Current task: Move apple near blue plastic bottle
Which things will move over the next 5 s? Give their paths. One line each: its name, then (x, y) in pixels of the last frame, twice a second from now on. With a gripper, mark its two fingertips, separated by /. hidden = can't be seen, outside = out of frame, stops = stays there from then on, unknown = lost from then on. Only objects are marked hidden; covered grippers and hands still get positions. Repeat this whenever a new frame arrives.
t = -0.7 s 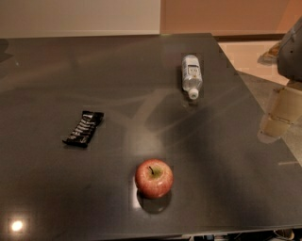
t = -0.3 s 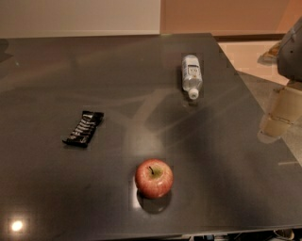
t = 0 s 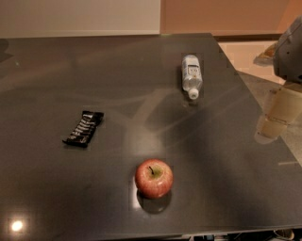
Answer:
red apple: (154, 178) (154, 178) (154, 178) (154, 178) (154, 178) (155, 178) (155, 176) (156, 174) (166, 155) (181, 130) (195, 110)
robot gripper: (255, 62)/(261, 140) (240, 71)/(249, 149) (211, 89)/(226, 169) (180, 109)/(201, 191) (164, 121)/(187, 207) (154, 132)/(176, 214) (152, 141)/(169, 206) (150, 150)/(161, 198) (162, 138)/(167, 176) (179, 116)/(179, 148) (193, 99)/(190, 125)

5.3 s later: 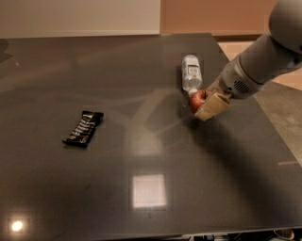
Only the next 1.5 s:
red apple: (202, 102) (208, 97) (209, 95) (210, 95)
robot gripper: (201, 92)/(198, 118) (207, 88)/(202, 112) (209, 86)/(205, 109) (209, 86)/(205, 108)

